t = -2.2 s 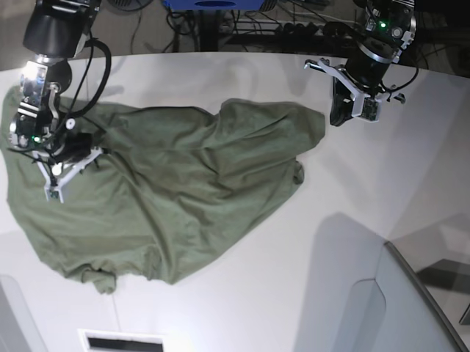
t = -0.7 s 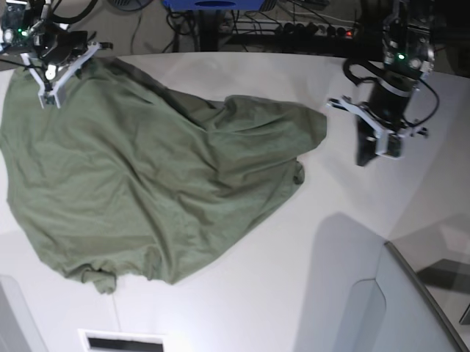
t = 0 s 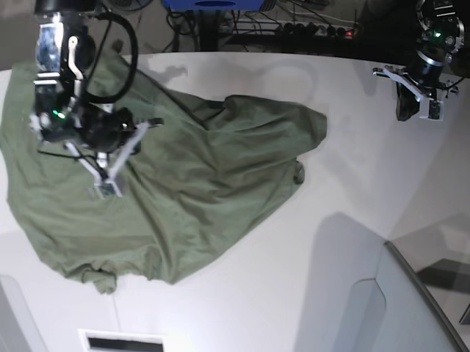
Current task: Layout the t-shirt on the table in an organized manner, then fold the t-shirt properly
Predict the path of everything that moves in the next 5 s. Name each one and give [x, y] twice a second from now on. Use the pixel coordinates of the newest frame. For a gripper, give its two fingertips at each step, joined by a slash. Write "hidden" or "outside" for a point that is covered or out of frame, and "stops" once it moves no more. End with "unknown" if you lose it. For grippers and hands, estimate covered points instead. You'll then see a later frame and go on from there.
green t-shirt: [134, 169] [134, 169] [131, 176] [129, 181] [128, 181] [127, 180] [126, 184] stops
robot's left gripper: [403, 118]/[403, 118] [400, 117]/[399, 117] [402, 125]/[401, 125] [399, 149]/[398, 149] [266, 175]/[265, 175] [274, 152]/[273, 151] [289, 183]/[288, 182] [265, 191]/[265, 191] [252, 198]/[244, 193] [363, 168]/[362, 168] [412, 111]/[411, 111]
robot's right gripper: [143, 152]/[142, 152] [187, 150]/[186, 150] [197, 189]/[196, 189] [191, 223]/[191, 223] [59, 146]/[59, 146] [44, 112]/[44, 112] [21, 141]/[20, 141] [34, 152]/[34, 152] [33, 130]/[32, 130] [127, 121]/[126, 121] [247, 97]/[225, 132]

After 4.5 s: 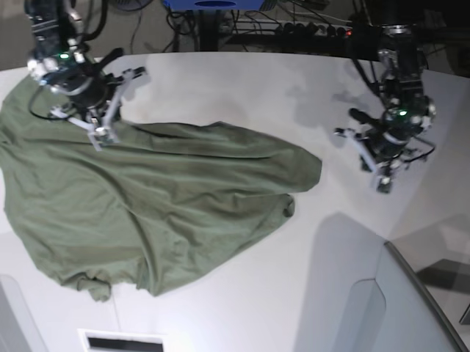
green t-shirt: [128, 186] [128, 186] [128, 186] [128, 185] [124, 187] [118, 190] stops
robot's left gripper: [363, 168]/[362, 168] [412, 111]/[411, 111] [403, 99]/[403, 99] [400, 99]/[399, 99] [399, 104]/[399, 104] [374, 114]/[373, 114] [381, 114]/[380, 114] [380, 110]/[379, 110] [379, 109]/[379, 109] [379, 107]/[379, 107] [384, 109]/[384, 108]
robot's right gripper: [127, 121]/[126, 121] [247, 97]/[225, 132] [256, 113]/[241, 139] [225, 137]/[220, 143] [231, 169]/[230, 170] [191, 225]/[190, 225] [250, 150]/[223, 171] [265, 125]/[240, 142] [270, 149]/[245, 160] [267, 178]/[265, 179] [284, 185]/[279, 187]

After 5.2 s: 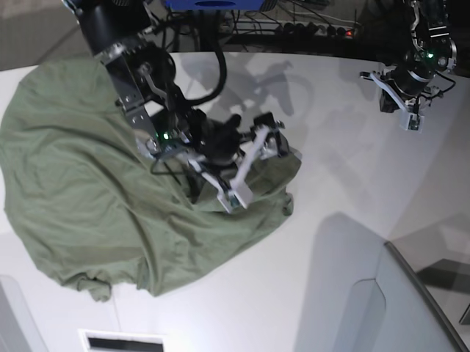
robot's left gripper: [385, 109]/[384, 109] [385, 109]/[384, 109] [385, 109]/[384, 109] [387, 110]/[386, 110] [389, 110]/[388, 110] [373, 104]/[372, 104] [374, 104]/[373, 104] [374, 104]/[374, 104] [376, 110]/[376, 110] [377, 114]/[376, 114] [377, 115]/[376, 115]
robot's right gripper: [291, 152]/[259, 163] [264, 158]/[235, 164] [250, 180]/[250, 180] [278, 220]/[277, 220] [250, 262]/[227, 259] [212, 188]/[199, 189] [207, 191]/[207, 191] stops

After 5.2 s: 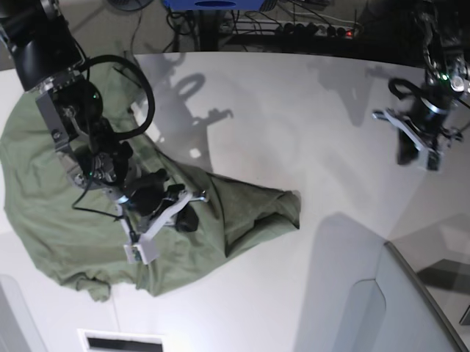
robot's left gripper: [399, 159]/[398, 158] [375, 137]/[374, 137] [375, 137]/[374, 137] [375, 138]/[374, 138] [375, 138]/[374, 138] [376, 138]/[375, 138] [376, 140]/[375, 140] [376, 142]/[376, 142] [375, 138]/[374, 138] stops
robot's right gripper: [201, 224]/[200, 224] [205, 194]/[204, 194] [204, 193]/[203, 194] [205, 194]/[204, 194] [205, 194]/[204, 194] [205, 194]/[204, 194] [204, 194]/[203, 194] [186, 206]/[185, 206] [181, 192]/[181, 192] [185, 199]/[184, 199] [179, 199]/[179, 199]

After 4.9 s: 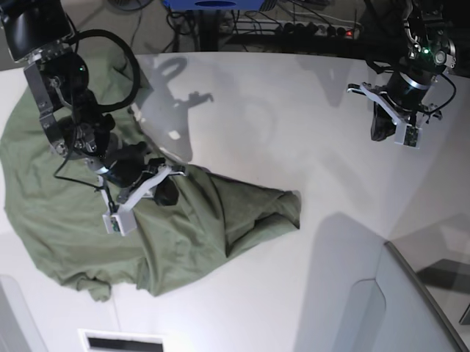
robot's left gripper: [377, 137]/[376, 137] [377, 138]/[376, 138] [378, 139]/[377, 139] [378, 147]/[377, 147] [378, 145]/[377, 145] [379, 145]/[378, 145] [376, 142]/[375, 142] [373, 143]/[373, 143] [356, 140]/[355, 140] [353, 150]/[353, 150] [353, 150]/[353, 150]
robot's right gripper: [180, 202]/[179, 202] [180, 199]/[179, 199] [178, 201]/[178, 201] [188, 198]/[187, 198] [185, 194]/[184, 194] [193, 230]/[192, 230] [189, 183]/[189, 183] [212, 187]/[211, 187] [212, 190]/[211, 190] [212, 197]/[212, 197] [234, 197]/[234, 197]

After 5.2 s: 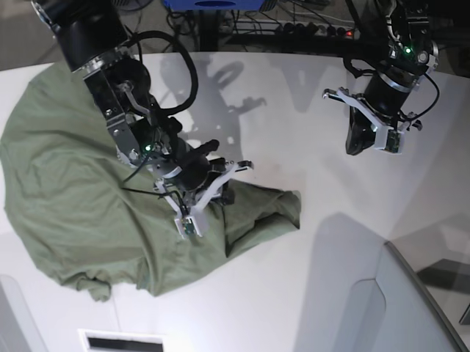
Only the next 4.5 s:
robot's left gripper: [352, 151]/[351, 151] [359, 152]/[358, 152] [383, 131]/[383, 131] [380, 133]/[380, 133] [376, 134]/[376, 134] [377, 139]/[377, 138] [375, 138]/[375, 137] [377, 138]/[376, 138] stops
robot's right gripper: [236, 202]/[235, 202] [214, 214]/[213, 214] [179, 215]/[178, 215] [174, 194]/[174, 194] [198, 221]/[197, 221] [221, 233]/[220, 233] [243, 242]/[215, 243] [219, 243]/[191, 242] [248, 244]/[220, 242] [214, 234]/[211, 234]

